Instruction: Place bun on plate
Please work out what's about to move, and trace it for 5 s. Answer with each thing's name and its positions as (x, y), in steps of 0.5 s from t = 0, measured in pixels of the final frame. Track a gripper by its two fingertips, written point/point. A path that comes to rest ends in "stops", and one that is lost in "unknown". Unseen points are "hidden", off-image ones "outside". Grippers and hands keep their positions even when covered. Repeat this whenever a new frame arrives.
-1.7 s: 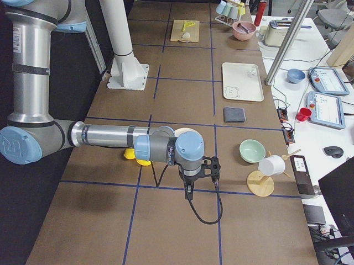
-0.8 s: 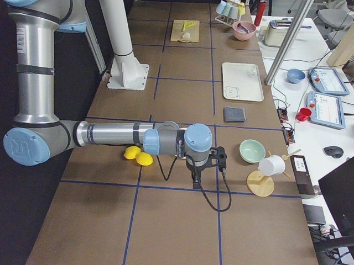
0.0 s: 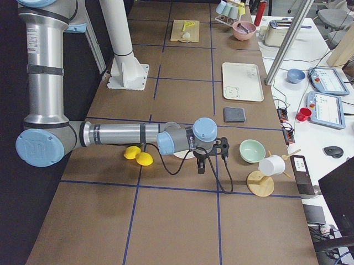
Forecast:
round cream plate: (186, 144) (186, 144) (186, 144) (186, 144) (186, 144) (192, 131) (200, 115) (204, 99) (202, 82) (199, 76) (195, 76)
robot's right gripper: (200, 151)/(200, 169) (193, 148)/(191, 164) (189, 149)/(187, 163) (185, 152)/(184, 166) (184, 155)/(184, 163) (184, 155)/(184, 156) (190, 137)/(190, 138) (203, 109)/(203, 109) (198, 90)/(198, 90) (193, 84)/(193, 84) (190, 85)/(190, 86)

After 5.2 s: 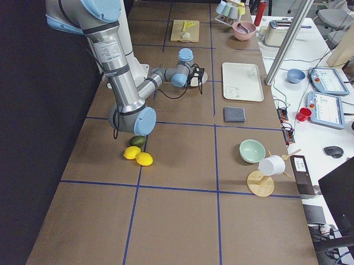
robot's left gripper: outside outside outside outside (197, 4)/(197, 9) (190, 16)/(190, 21) (188, 26)/(187, 32) (187, 31)/(187, 36) (185, 33)/(185, 38) stops
robot's right gripper: (189, 85)/(189, 86) (188, 85)/(188, 85) (190, 78)/(187, 87) (197, 73)/(193, 84) (200, 80)/(198, 90) (204, 91)/(204, 103) (204, 104)/(206, 117) (204, 112)/(205, 126) stops

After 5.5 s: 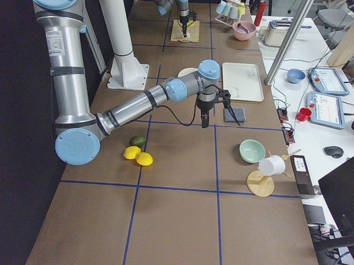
small white bun: (186, 35) (187, 34) (189, 40) (190, 49) (190, 60) (190, 72) (191, 76) stops
robot's left gripper: (185, 35)/(185, 37) (186, 34)/(186, 36) (191, 35)/(191, 37) (189, 52)/(189, 54) (189, 68)/(189, 70) (189, 73)/(189, 76) (190, 76)/(190, 78) (190, 74)/(190, 79) (194, 68)/(194, 75) (201, 42)/(200, 50) (209, 18)/(206, 25)
robot's right gripper: (203, 113)/(204, 127) (202, 113)/(203, 127) (201, 114)/(202, 129) (201, 119)/(202, 135) (198, 128)/(199, 144) (198, 129)/(199, 145) (198, 128)/(199, 145) (198, 128)/(199, 145) (198, 129)/(199, 146) (199, 139)/(201, 156) (193, 157)/(197, 176)

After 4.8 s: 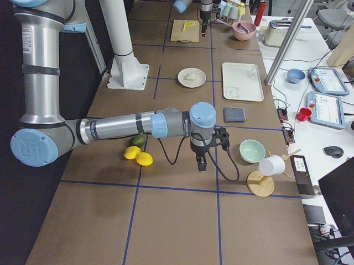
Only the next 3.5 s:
robot's left gripper: (205, 29)/(204, 36) (210, 7)/(208, 13) outside outside outside stops
robot's right gripper: (197, 150)/(200, 168) (189, 162)/(191, 181) (187, 164)/(189, 183) stops

